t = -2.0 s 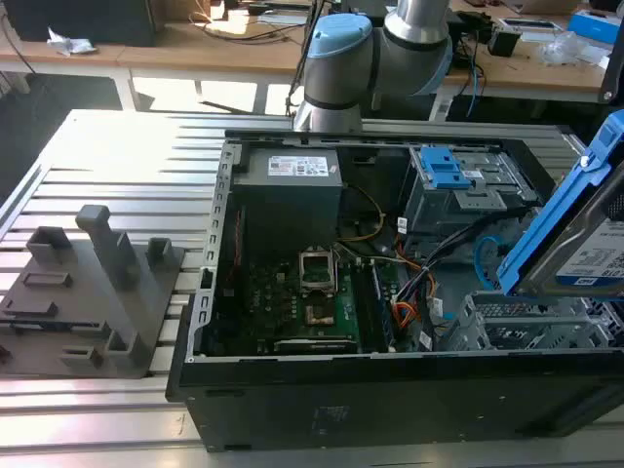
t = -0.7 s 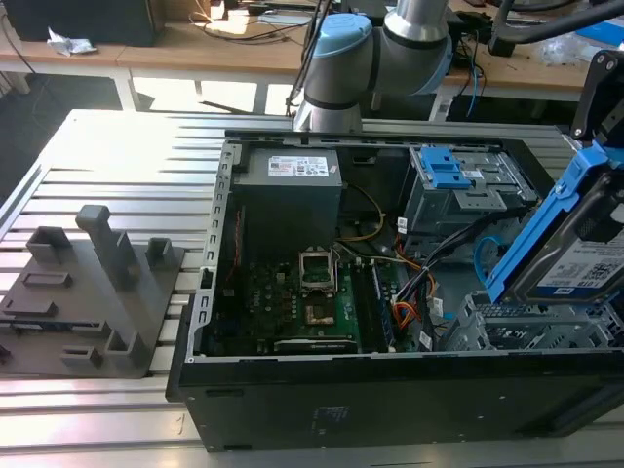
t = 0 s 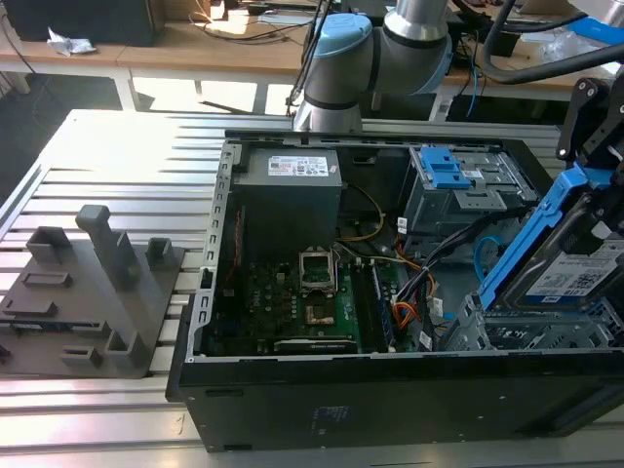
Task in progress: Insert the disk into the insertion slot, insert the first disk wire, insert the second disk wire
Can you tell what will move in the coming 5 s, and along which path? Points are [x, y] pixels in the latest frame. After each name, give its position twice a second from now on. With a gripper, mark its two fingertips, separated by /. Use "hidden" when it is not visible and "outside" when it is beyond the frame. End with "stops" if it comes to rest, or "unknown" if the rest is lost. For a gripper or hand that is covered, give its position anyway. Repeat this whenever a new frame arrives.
hard disk in blue caddy: [571, 254] [566, 258] [560, 265] [552, 275] [544, 285] [536, 295] [528, 305] [520, 315] [512, 325] stops
gripper: [558, 219]/[575, 244] [554, 223]/[571, 247] [549, 232]/[565, 256] [542, 242]/[557, 266] [536, 251]/[550, 275] [531, 259]/[544, 283] [530, 259]/[544, 283] [529, 256]/[546, 286] [533, 266]/[540, 278] [536, 271]/[536, 272] [536, 272]/[536, 272]

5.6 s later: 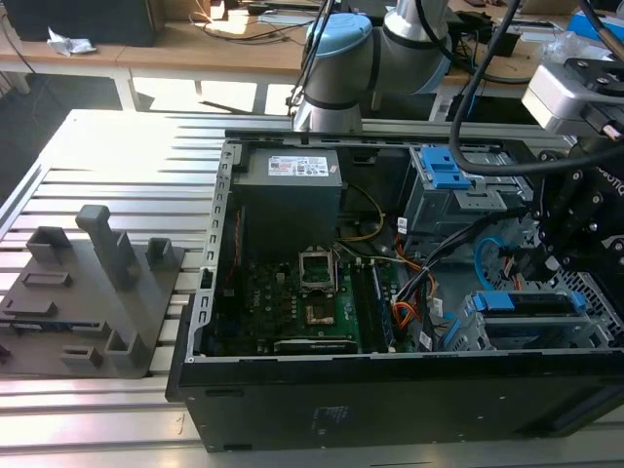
gripper: [537, 272]/[537, 272] [566, 267]/[567, 268] [560, 247]/[561, 247] [543, 245]/[544, 246] [534, 239]/[534, 240] [534, 239]/[534, 240] [529, 236]/[537, 251] [525, 245]/[534, 259] [525, 248]/[533, 262] [527, 252]/[531, 258] [531, 258]/[535, 265]

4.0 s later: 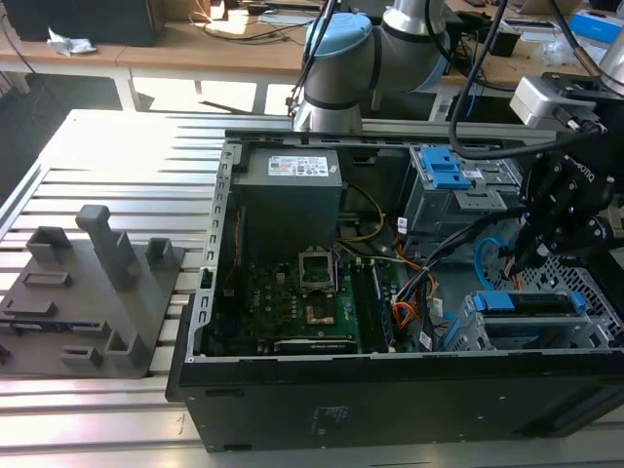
multicolored power cable with black connector: [515, 266] [517, 271] [520, 276] [523, 281] [527, 286] stops
gripper: [525, 248]/[533, 262] [527, 252]/[531, 258] [531, 258]/[535, 265] [544, 282]/[548, 289] [549, 287]/[553, 294] [550, 284]/[554, 291] [551, 283]/[555, 290] [550, 285]/[554, 291] stops

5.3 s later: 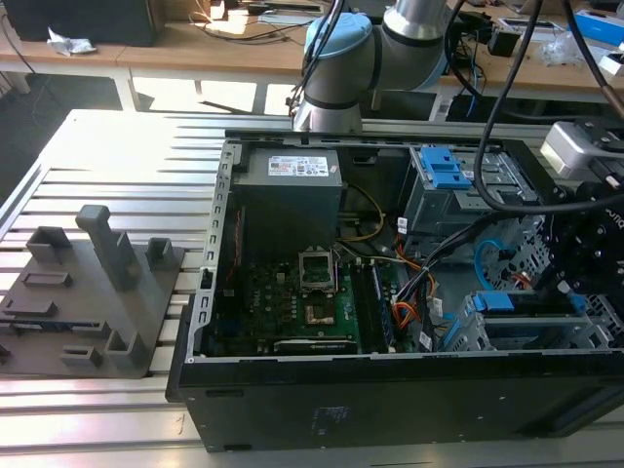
gripper: [549, 289]/[553, 296] [547, 287]/[555, 300] [561, 269]/[570, 282] [577, 260]/[578, 261] [584, 251]/[584, 252] [584, 251]/[584, 252] [584, 251]/[585, 252] [582, 248]/[587, 255] [571, 243]/[583, 260] [549, 244]/[560, 261] [525, 240]/[536, 256]

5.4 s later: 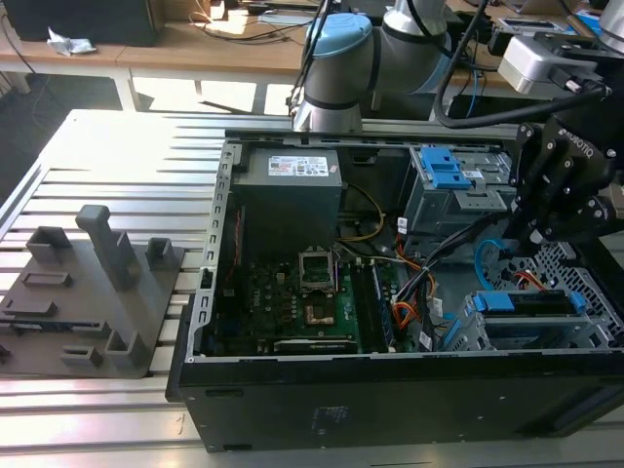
blue SATA data cable: [487, 258] [487, 258] [487, 258] [486, 260] [486, 260] [486, 262] [488, 265] [489, 268] [493, 269] [497, 270] [500, 270]
gripper: [515, 236]/[525, 251] [509, 242]/[519, 257] [506, 243]/[515, 258] [501, 246]/[510, 261] [503, 250]/[508, 258] [505, 254]/[507, 258] [512, 267]/[514, 271] [515, 275]/[518, 279] [517, 280]/[520, 284] [525, 280]/[527, 284] [531, 280]/[534, 284]

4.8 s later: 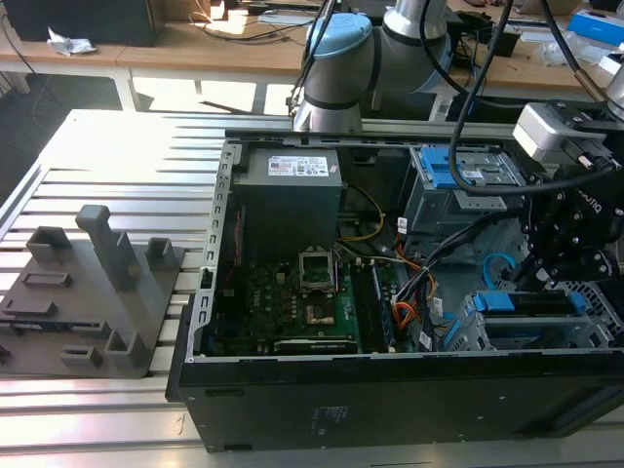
gripper: [529, 279]/[531, 284] [536, 282]/[539, 287] [539, 284]/[542, 289] [540, 285]/[542, 290] [539, 288]/[542, 293] [539, 291]/[541, 295] [538, 291]/[541, 296] [536, 288]/[543, 299] [542, 280]/[549, 291] [551, 268]/[559, 279] [563, 262]/[563, 262]

